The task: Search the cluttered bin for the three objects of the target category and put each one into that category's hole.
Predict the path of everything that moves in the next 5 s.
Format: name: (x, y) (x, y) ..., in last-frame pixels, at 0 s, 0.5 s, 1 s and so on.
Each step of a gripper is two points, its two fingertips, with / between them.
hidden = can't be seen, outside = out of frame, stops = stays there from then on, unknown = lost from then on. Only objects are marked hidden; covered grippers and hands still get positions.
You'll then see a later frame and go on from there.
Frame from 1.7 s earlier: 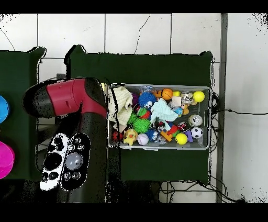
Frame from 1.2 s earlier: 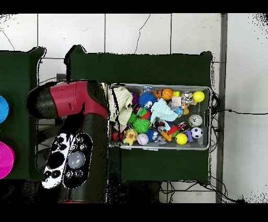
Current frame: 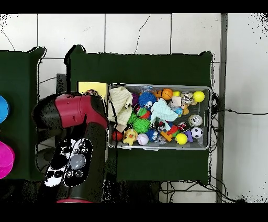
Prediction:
gripper: (88, 94)/(88, 94) (87, 100)/(87, 100) (85, 100)/(85, 100) (88, 94)/(88, 94) (94, 88)/(94, 88) (101, 87)/(101, 87) (100, 89)/(100, 89) (95, 94)/(95, 94) (91, 94)/(91, 94) (91, 93)/(91, 93) (93, 92)/(93, 92)

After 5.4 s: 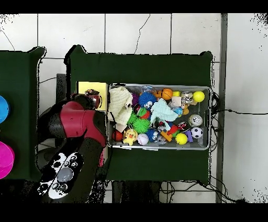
gripper: (97, 91)/(97, 91) (95, 94)/(95, 94) (86, 94)/(86, 94) (84, 92)/(84, 92) (84, 89)/(84, 89) (82, 92)/(82, 92) (85, 92)/(85, 92) (87, 95)/(87, 95) (88, 96)/(88, 96) (88, 92)/(88, 92) (87, 96)/(87, 96)

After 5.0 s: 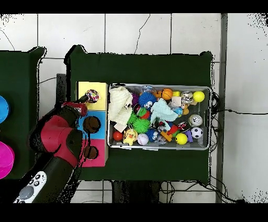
gripper: (86, 96)/(86, 96) (88, 96)/(88, 96) (90, 96)/(90, 96) (98, 95)/(98, 95) (99, 91)/(99, 91) (97, 88)/(97, 88) (91, 92)/(91, 92) (91, 101)/(91, 101) (91, 105)/(91, 105) (91, 103)/(91, 103) (92, 96)/(92, 96)

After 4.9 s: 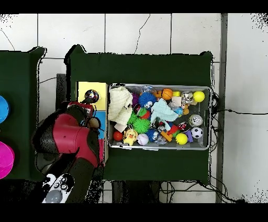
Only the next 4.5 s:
gripper: (92, 98)/(92, 98) (93, 96)/(93, 96) (95, 97)/(95, 97) (93, 90)/(93, 90) (92, 87)/(92, 87) (92, 88)/(92, 88) (91, 93)/(91, 93) (90, 93)/(90, 93) (89, 99)/(89, 99) (87, 104)/(87, 104)

